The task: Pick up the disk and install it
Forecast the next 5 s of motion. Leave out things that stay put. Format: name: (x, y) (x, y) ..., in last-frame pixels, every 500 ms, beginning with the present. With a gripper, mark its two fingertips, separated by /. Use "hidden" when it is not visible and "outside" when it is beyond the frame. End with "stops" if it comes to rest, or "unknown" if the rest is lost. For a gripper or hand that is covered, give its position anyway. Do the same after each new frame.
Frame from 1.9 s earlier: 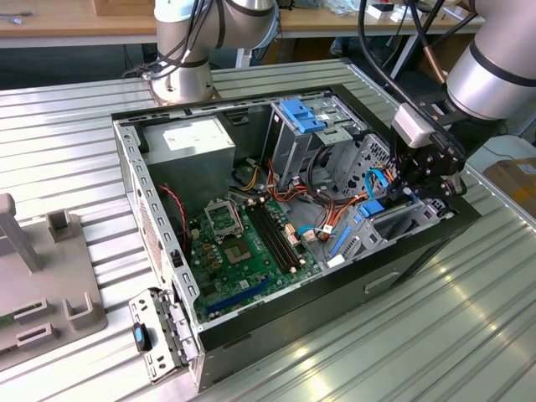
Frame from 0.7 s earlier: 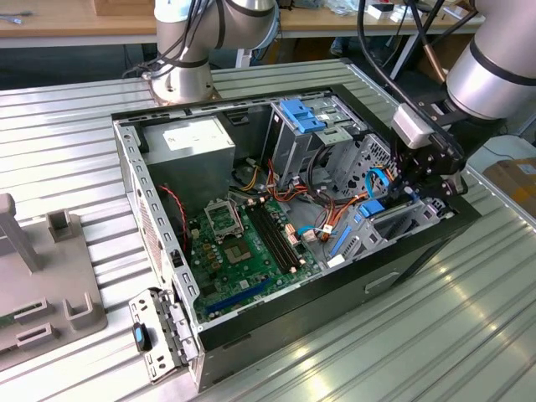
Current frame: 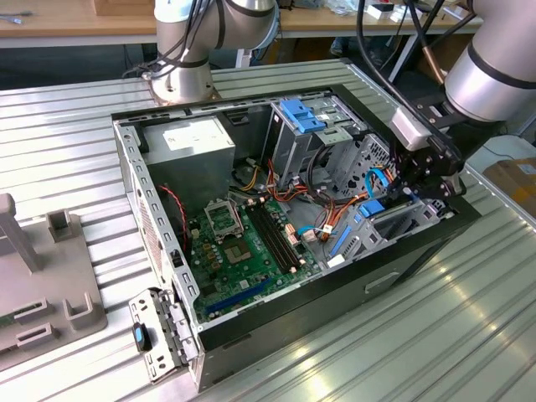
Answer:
gripper: (397, 190)/(399, 194) (396, 191)/(399, 195) (395, 193)/(398, 196) (394, 195)/(396, 198) (394, 195)/(396, 198) (393, 192)/(398, 199) (401, 181)/(407, 188) (404, 177)/(409, 184) (398, 175)/(404, 182) (398, 169)/(403, 176) (399, 165)/(404, 172)

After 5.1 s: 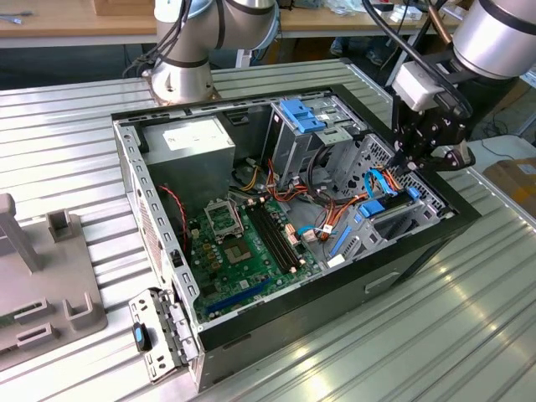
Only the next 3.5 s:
gripper: (398, 164)/(403, 171) (392, 159)/(397, 166) (384, 152)/(389, 158) (384, 151)/(389, 158) (385, 152)/(389, 159) stops

